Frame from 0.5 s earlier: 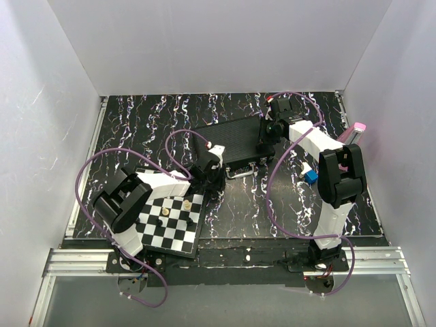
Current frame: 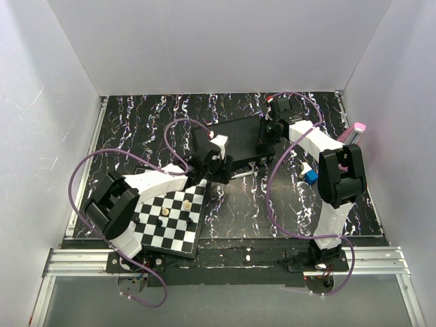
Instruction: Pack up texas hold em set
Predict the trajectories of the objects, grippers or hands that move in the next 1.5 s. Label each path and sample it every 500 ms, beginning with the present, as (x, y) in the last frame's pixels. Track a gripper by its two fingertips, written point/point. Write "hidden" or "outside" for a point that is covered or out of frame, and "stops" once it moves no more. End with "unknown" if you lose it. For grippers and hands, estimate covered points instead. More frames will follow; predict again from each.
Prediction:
robot's left gripper: (217, 172)/(230, 176) (204, 143)/(226, 148) (173, 140)/(195, 138) (136, 134)/(160, 129)
robot's right gripper: (257, 144)/(258, 144) (254, 144)/(260, 145) (257, 141)/(274, 142) (303, 139)/(321, 147)

